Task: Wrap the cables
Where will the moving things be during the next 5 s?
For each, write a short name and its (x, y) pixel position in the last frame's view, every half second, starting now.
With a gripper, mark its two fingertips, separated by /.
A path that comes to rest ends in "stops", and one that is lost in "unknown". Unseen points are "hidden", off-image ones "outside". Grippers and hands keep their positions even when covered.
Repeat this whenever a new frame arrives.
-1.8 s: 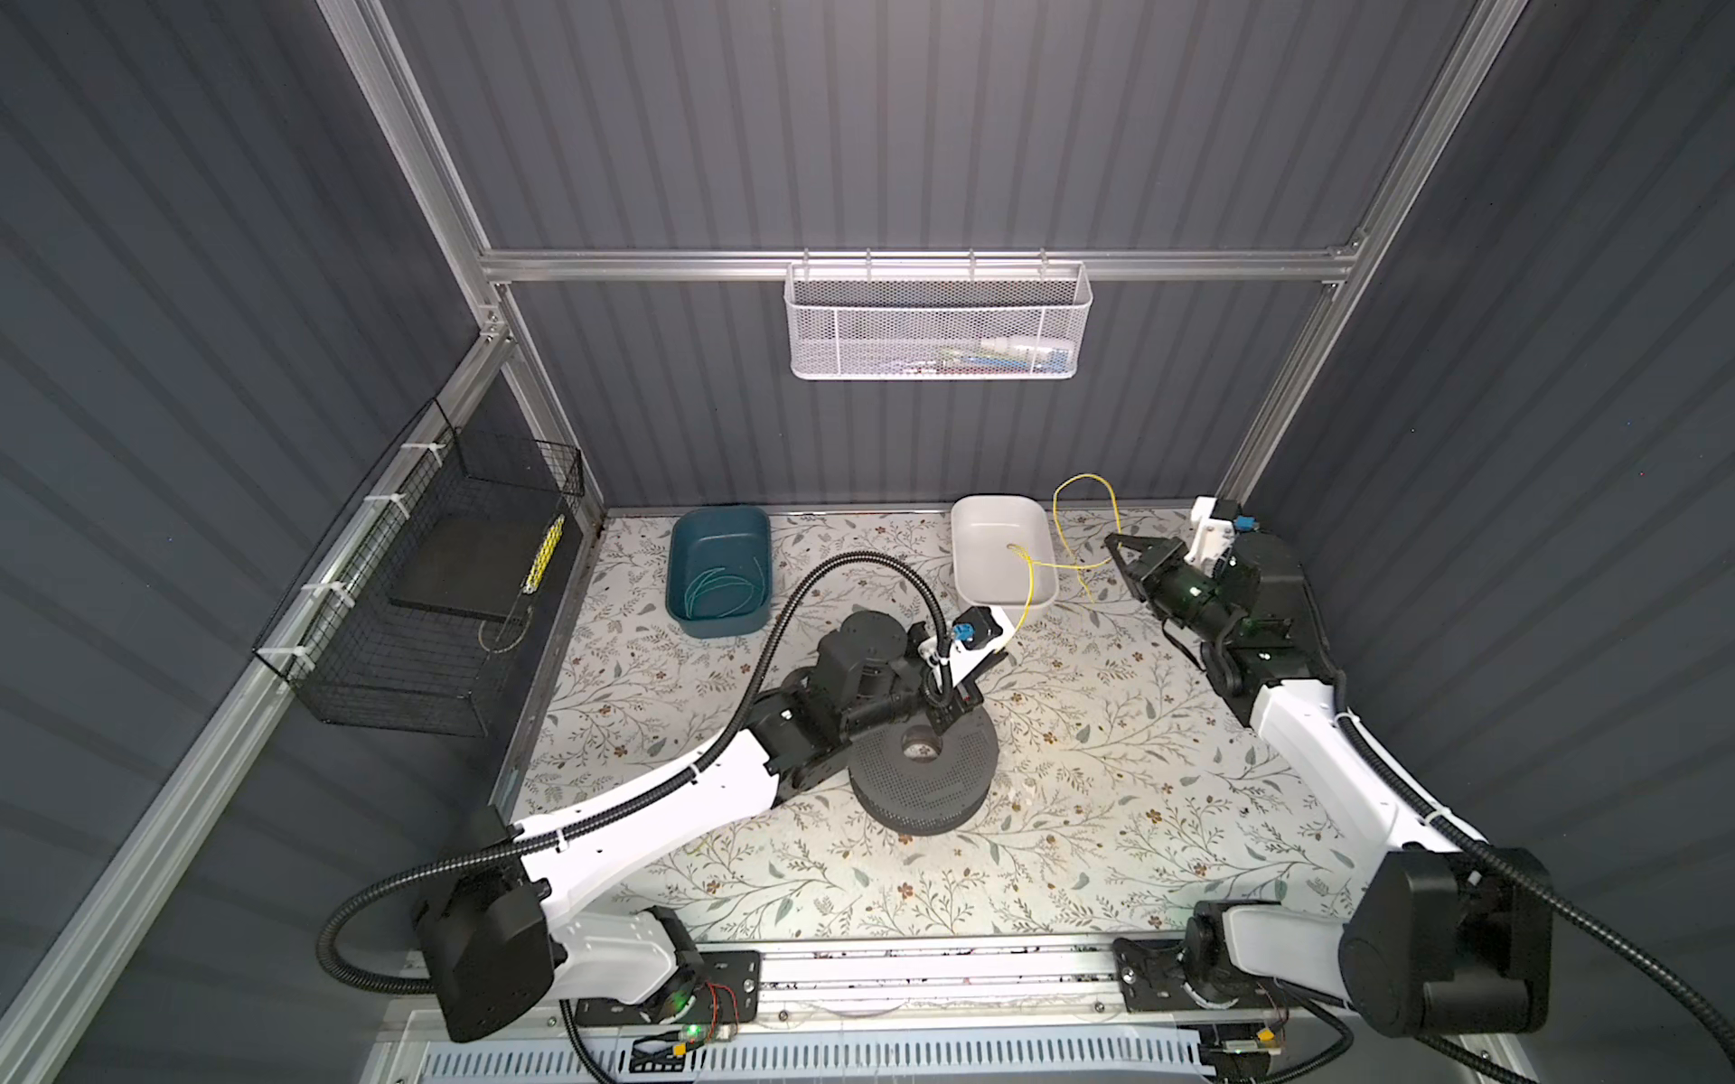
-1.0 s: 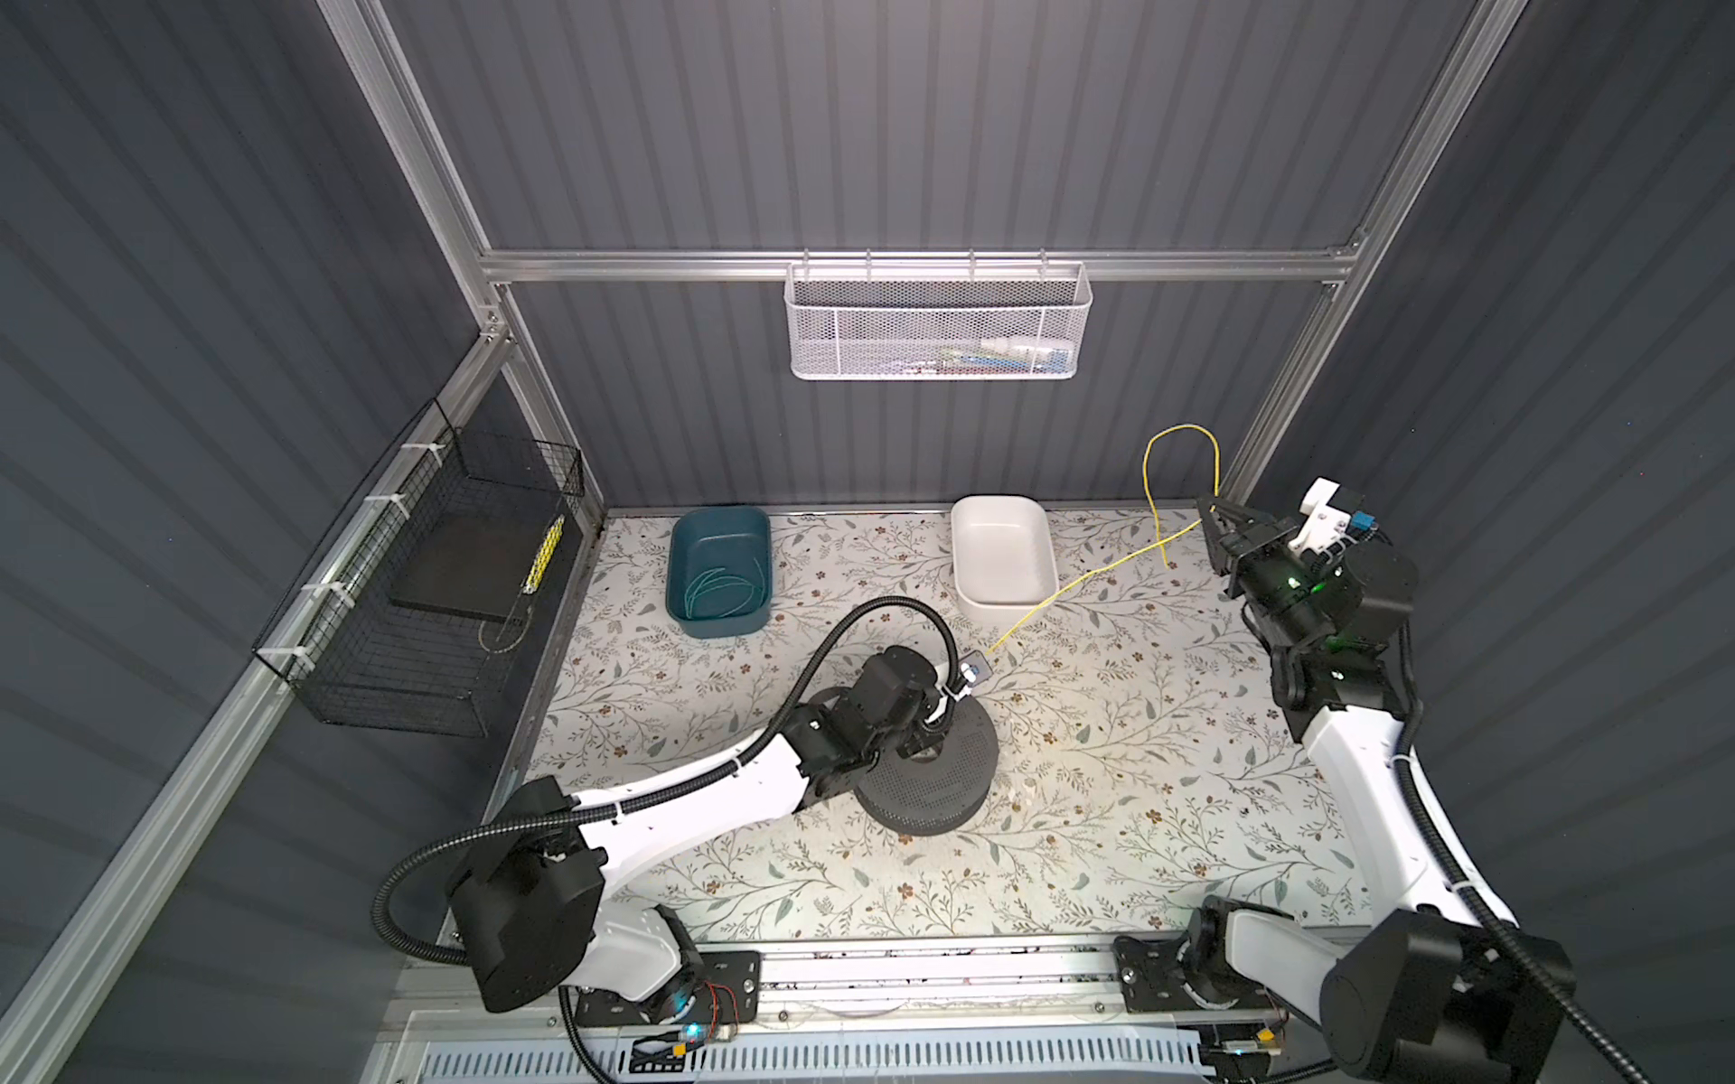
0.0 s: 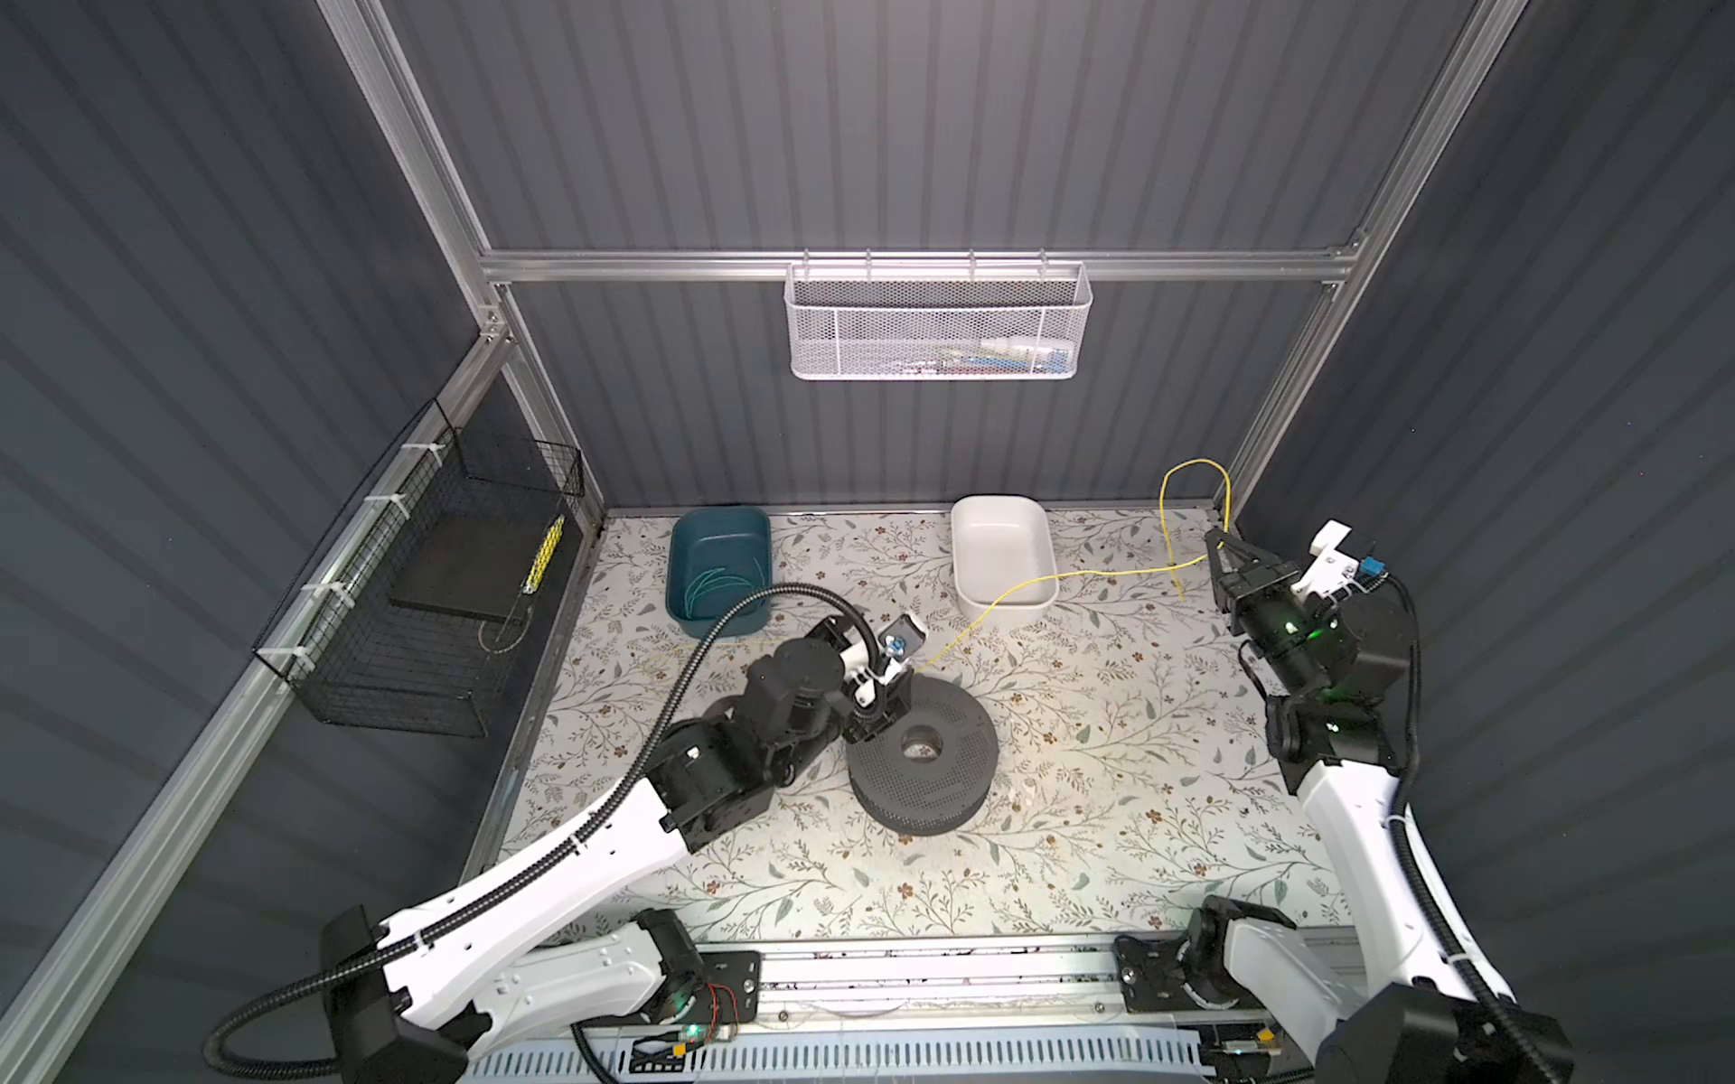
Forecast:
yellow cable: (1106, 572) (1104, 574) (1095, 566) (1084, 564) (1080, 594) (1036, 584) (1030, 580) (1039, 580) (1045, 589) (1015, 642) (958, 698)
robot's left gripper: (864, 623)/(908, 675) (1043, 597)/(1069, 651) (1098, 605)/(1113, 641) (1098, 611)/(1104, 624) (1084, 631)/(1085, 634) (1035, 595)/(1036, 598) (1045, 592)/(1047, 594) (1050, 587)/(1052, 589) (1050, 592)/(1053, 595) (1045, 636)/(1047, 638) (973, 683)/(975, 685)
robot's right gripper: (1209, 534)/(1209, 534) (1147, 562)/(1147, 562) (1111, 586)/(1111, 586) (1103, 593)/(1103, 593) (1106, 593)/(1112, 605) (1129, 609)/(1131, 628) (1070, 621)/(1056, 649) (1053, 598)/(1039, 621) (1040, 599)/(1040, 600) (1121, 553)/(1121, 553) (1192, 512)/(1192, 512)

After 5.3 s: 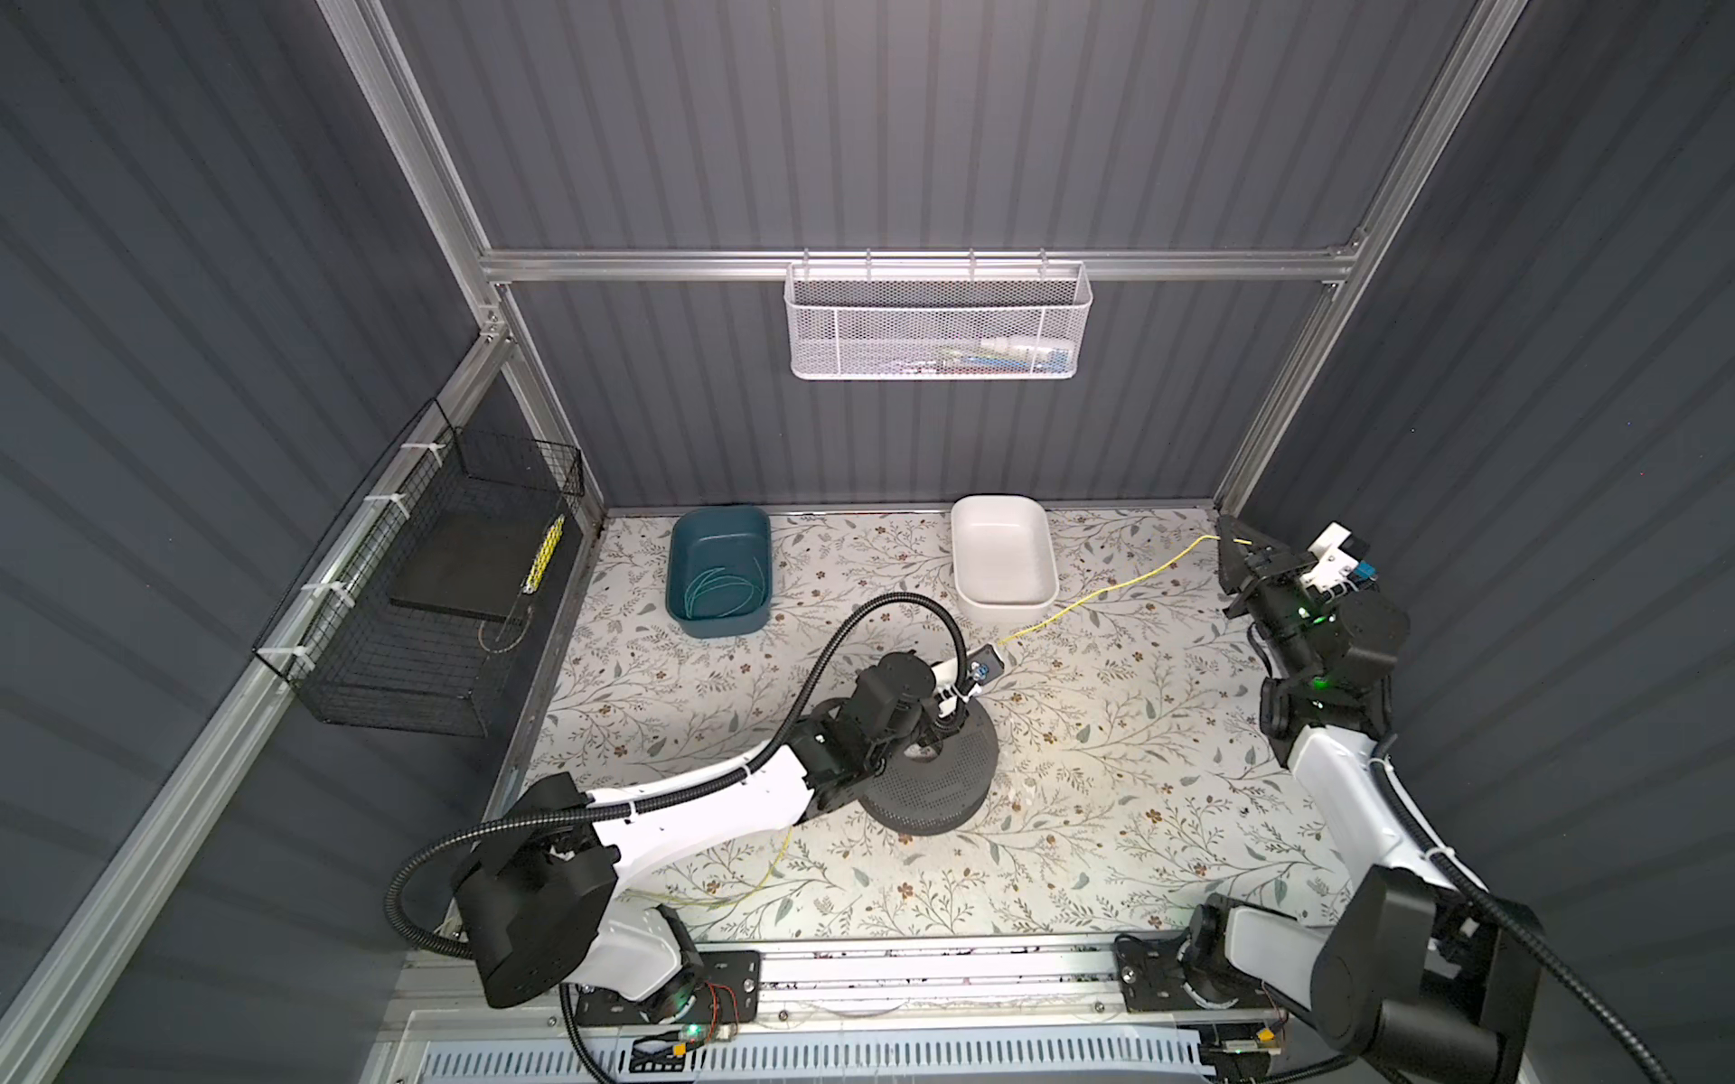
yellow cable: (965, 677) (974, 671) (895, 731) (890, 735) (931, 699) (952, 684) (989, 653) (961, 633) (969, 617) (984, 603) (966, 596)
robot's left gripper: (953, 660)/(954, 662) (955, 660)/(956, 662) (958, 666)/(959, 668) (975, 656)/(977, 658) (1042, 635)/(1043, 637) (1059, 647)/(1060, 650) (1003, 627)/(1038, 680) (824, 682)/(884, 720) (808, 675)/(846, 691) (846, 687)/(848, 687) (892, 669)/(894, 670)
robot's right gripper: (1220, 520)/(1220, 520) (1238, 530)/(1238, 530) (1239, 534)/(1239, 538) (1242, 537)/(1247, 557) (1061, 618)/(1072, 633) (1060, 621)/(1061, 622) (1081, 606)/(1081, 607) (1112, 574)/(1112, 574) (1122, 574)/(1122, 574) (1134, 554)/(1134, 554) (1147, 524)/(1156, 549)

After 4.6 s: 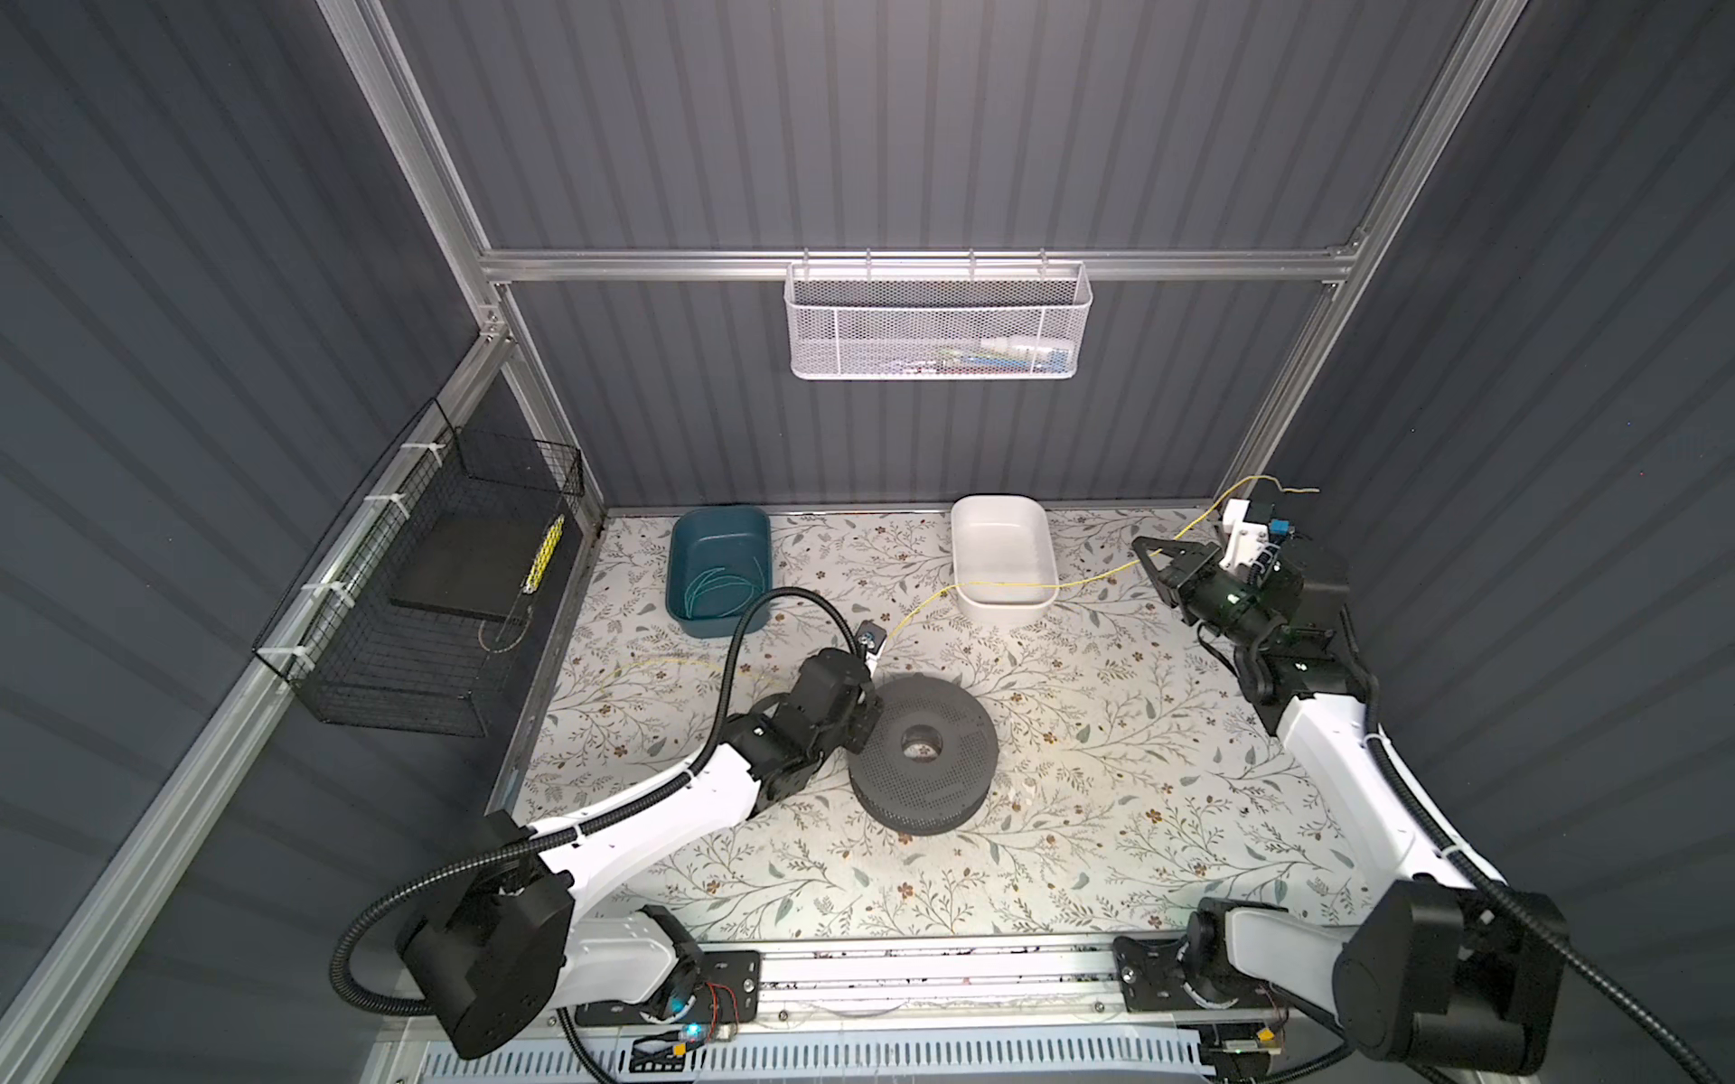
yellow cable: (987, 599) (958, 595) (956, 606) (967, 623) (987, 623) (992, 637) (994, 638) (999, 631) (1009, 611) (1034, 611) (1053, 621)
robot's left gripper: (856, 683)/(858, 684) (912, 653)/(914, 654) (955, 637)/(957, 637) (991, 640)/(993, 641) (928, 610)/(981, 639) (735, 719)/(802, 718) (732, 708)/(772, 700) (761, 706)/(772, 704) (776, 689)/(778, 689) (819, 642)/(822, 642) (824, 638)/(827, 638)
robot's right gripper: (1134, 543)/(1134, 543) (1152, 534)/(1163, 564) (1096, 560)/(1110, 587) (991, 601)/(999, 609) (1007, 587)/(1007, 587) (1024, 581)/(1024, 582) (1024, 579)/(1024, 579) (1029, 576)/(1029, 576) (1044, 541)/(1047, 544) (1060, 560)/(1075, 585) (1107, 553)/(1124, 588)

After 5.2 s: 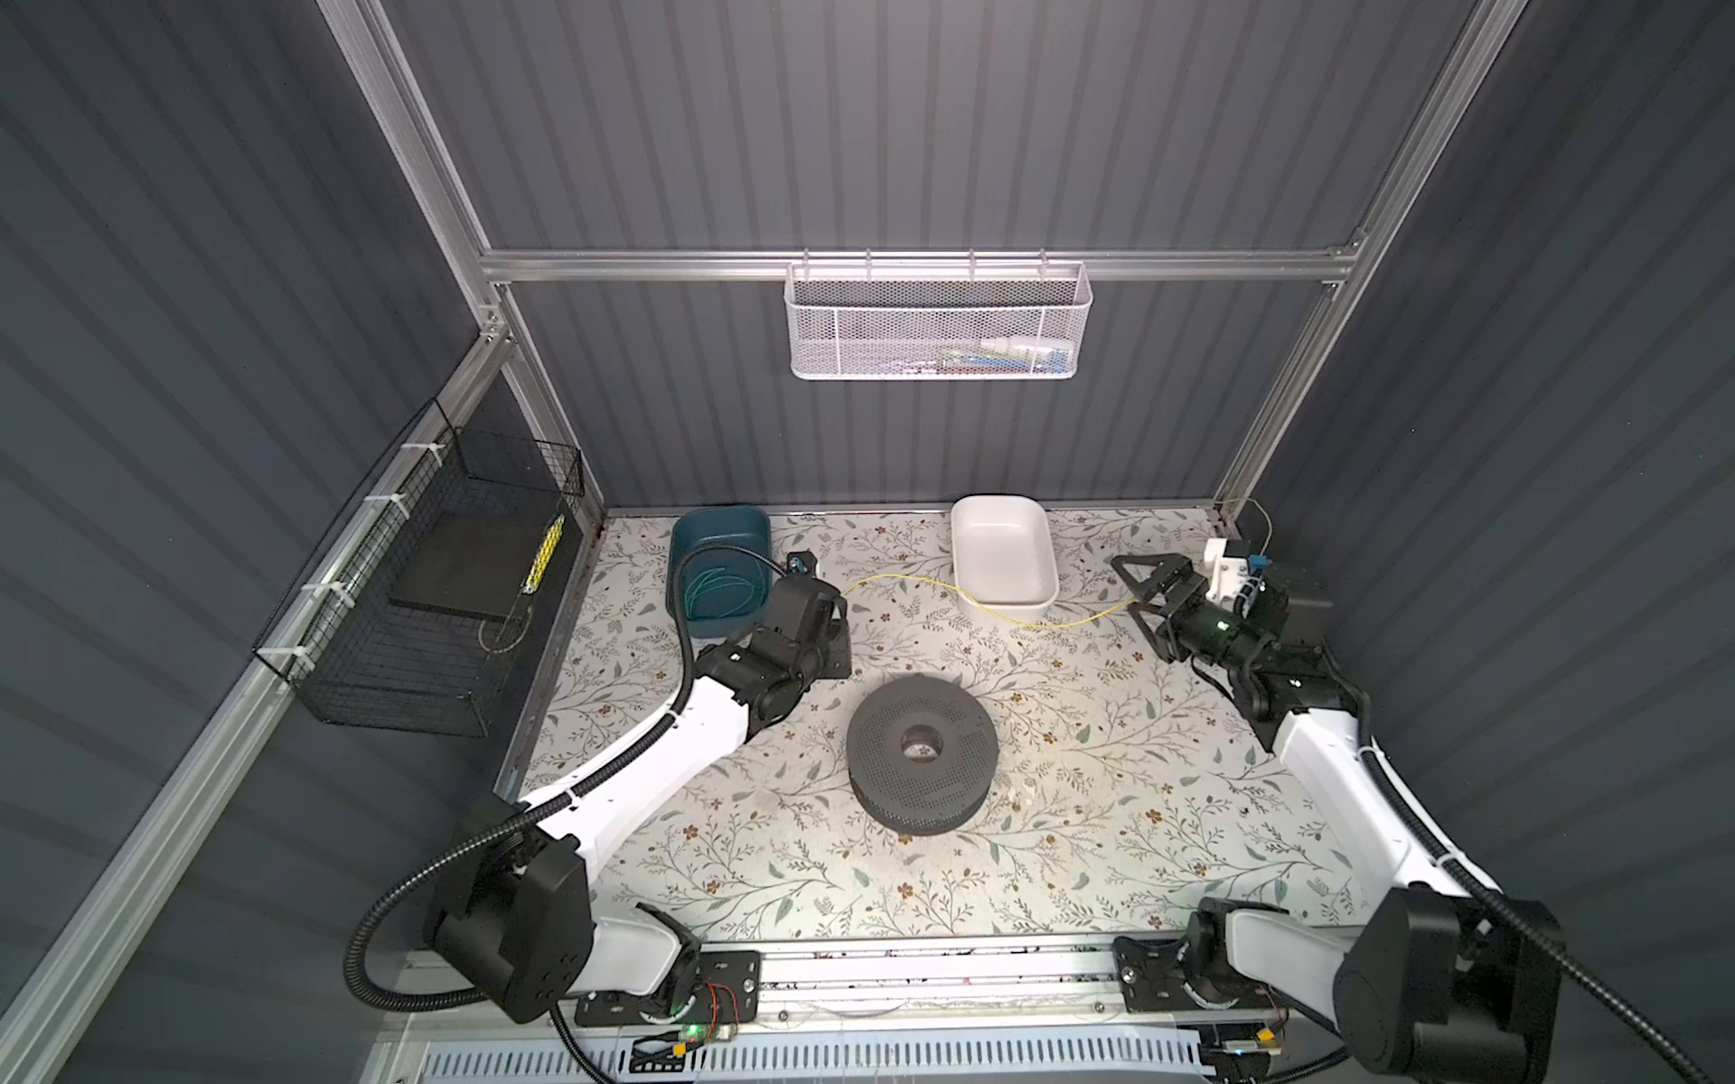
yellow cable: (1057, 623) (1074, 615) (1084, 602) (1101, 629) (1110, 622) (1119, 616) (1127, 612) (1134, 601) (1136, 566) stops
robot's left gripper: (827, 635)/(829, 635) (841, 611)/(844, 611) (869, 613)/(871, 614) (885, 629)/(888, 629) (882, 637)/(907, 644) (879, 659)/(916, 677) (913, 641)/(928, 647) (924, 638)/(925, 638) (928, 647)/(930, 648) (940, 671)/(941, 673) (949, 699)/(951, 701)
robot's right gripper: (1112, 564)/(1129, 600) (1092, 625)/(1114, 651) (944, 610)/(965, 619) (896, 581)/(907, 588) (900, 576)/(900, 576) (940, 558)/(940, 558) (948, 552)/(948, 552) (961, 549)/(961, 549) (957, 534)/(957, 535) (958, 555)/(959, 555) (994, 562)/(1010, 570)

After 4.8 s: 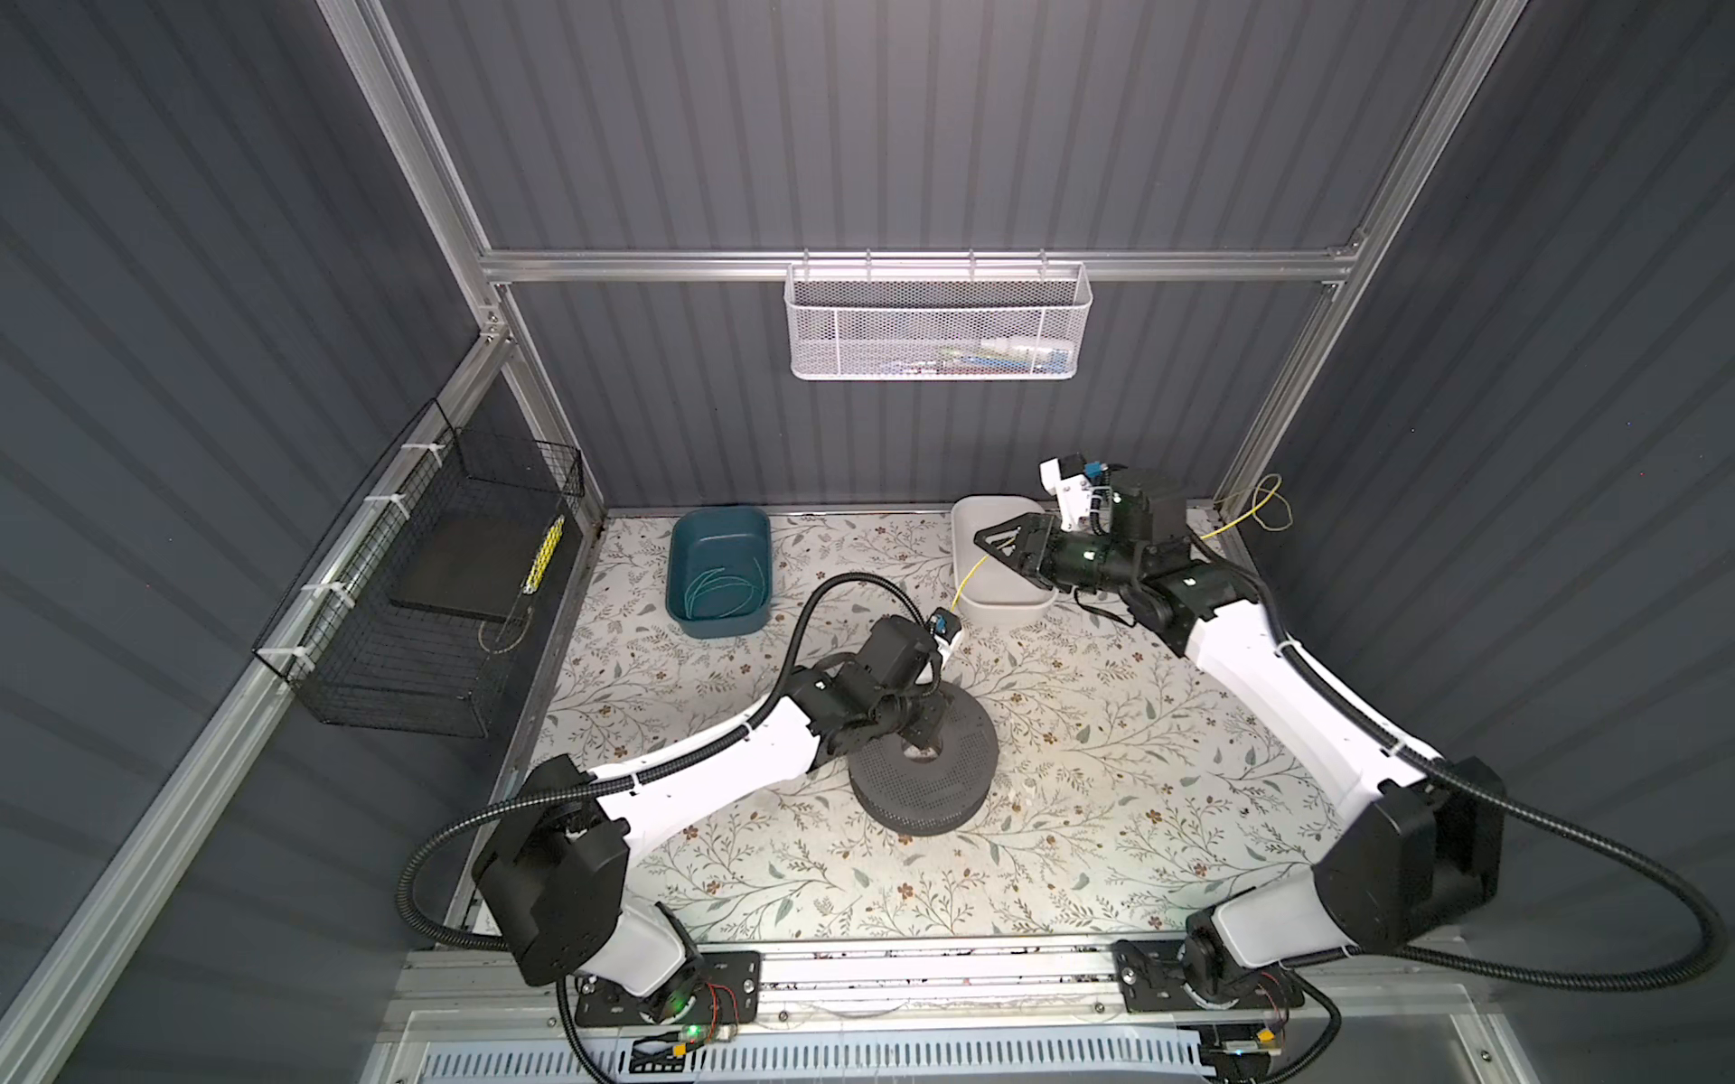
yellow cable: (1141, 550) (1149, 581) (1158, 611) (1163, 631) (1163, 631) (1167, 629) (1179, 648) (1192, 650) (1195, 652) (1200, 651) (1215, 651)
dark gray spool: (922, 753) (922, 753) (922, 753) (922, 753) (922, 753) (922, 753) (922, 753) (922, 753) (922, 753) (923, 740) (914, 706)
robot's left gripper: (937, 697)/(940, 698) (968, 696)/(970, 698) (968, 690)/(970, 691) (965, 688)/(967, 689) (962, 689)/(965, 691) (964, 693)/(966, 695) (930, 680)/(965, 703) (813, 727)/(848, 715) (850, 735)/(865, 723) (865, 748)/(872, 744) (872, 691)/(874, 691)
robot's right gripper: (974, 540)/(987, 546) (988, 597)/(1003, 604) (1026, 586)/(1043, 595) (974, 637)/(984, 654) (976, 629)/(983, 639) (967, 619)/(968, 620) (984, 622)/(984, 622) (992, 630)/(992, 630) (995, 635)/(995, 635) (997, 634)/(997, 635) (1019, 627)/(1019, 627)

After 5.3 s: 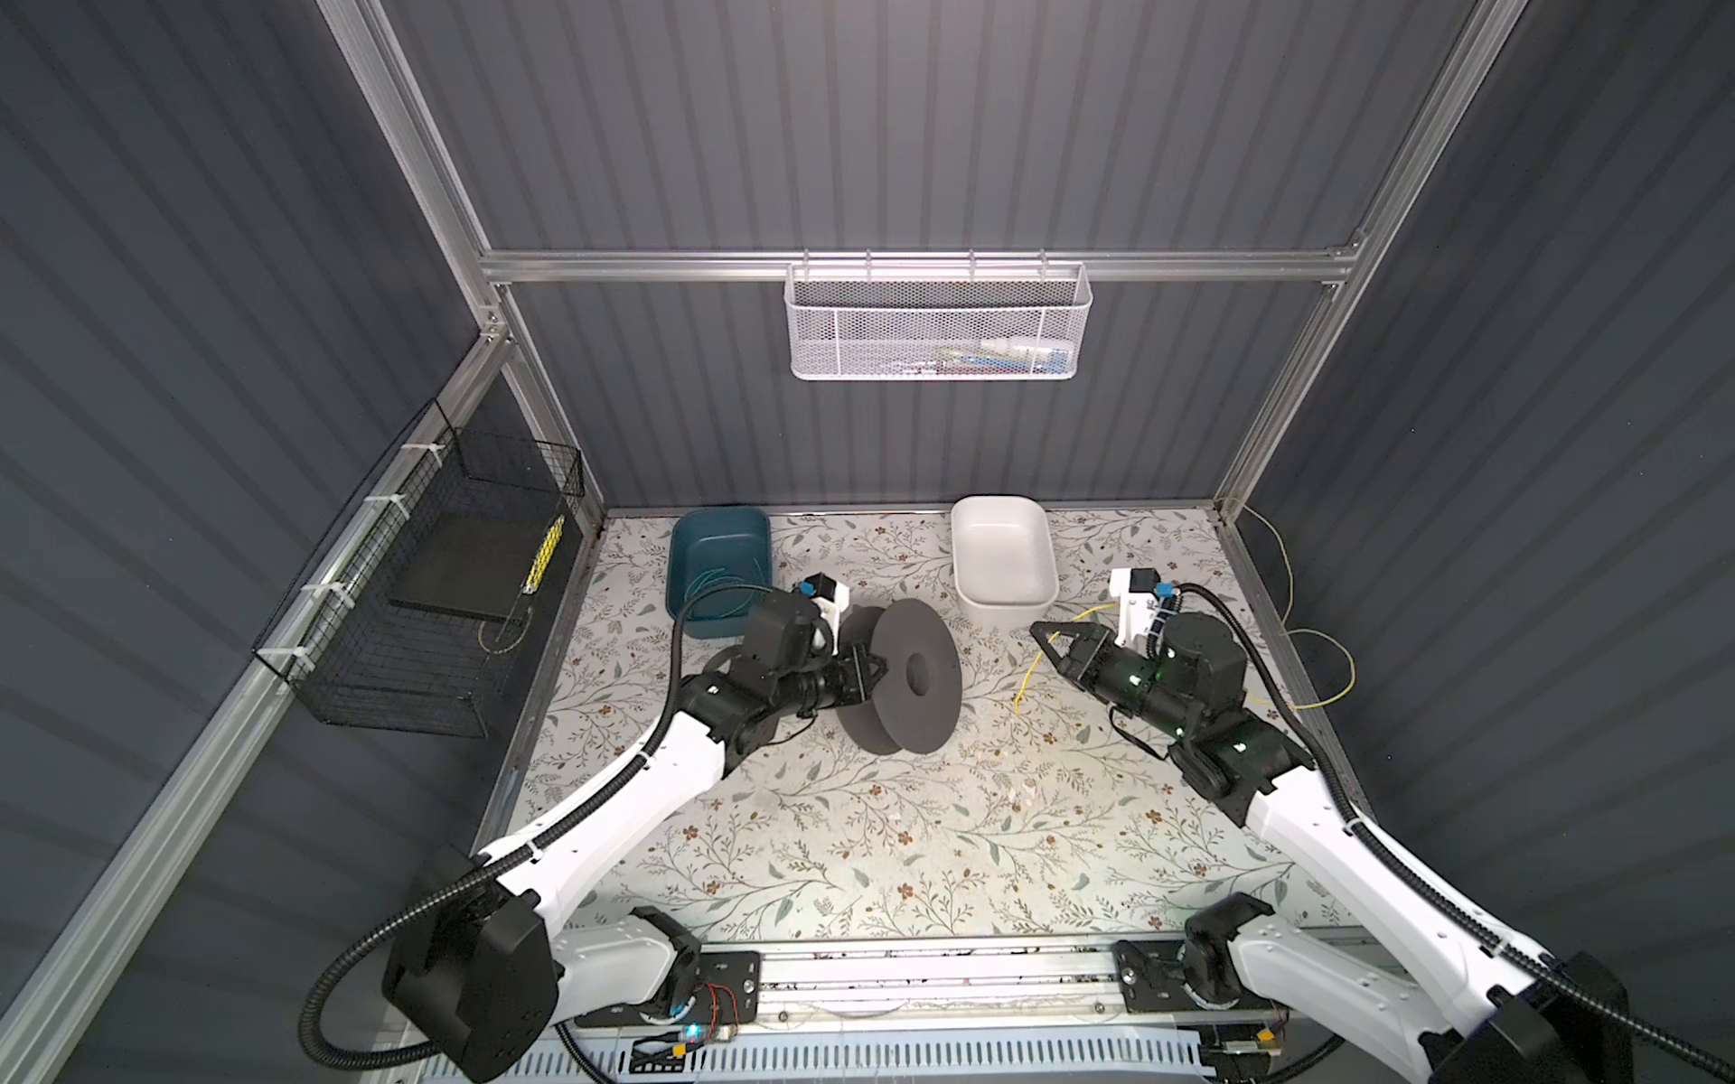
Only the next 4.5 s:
yellow cable: (1228, 656) (1235, 656) (1234, 657) (1220, 650) (1159, 613) (1098, 594) (1089, 598) stops
robot's left gripper: (884, 666)/(887, 665) (916, 661)/(920, 661) (913, 662)/(918, 661) (911, 643)/(955, 644) (806, 635)/(872, 633) (836, 650)/(892, 654) (852, 649)/(892, 652) (854, 653)/(884, 655) stops
robot's right gripper: (1033, 626)/(1033, 626) (1043, 626)/(1043, 626) (1042, 628)/(1043, 629) (1037, 632)/(1037, 632) (950, 593)/(950, 593) (881, 588)/(881, 588) (870, 595)/(870, 595) (864, 610)/(864, 610) stops

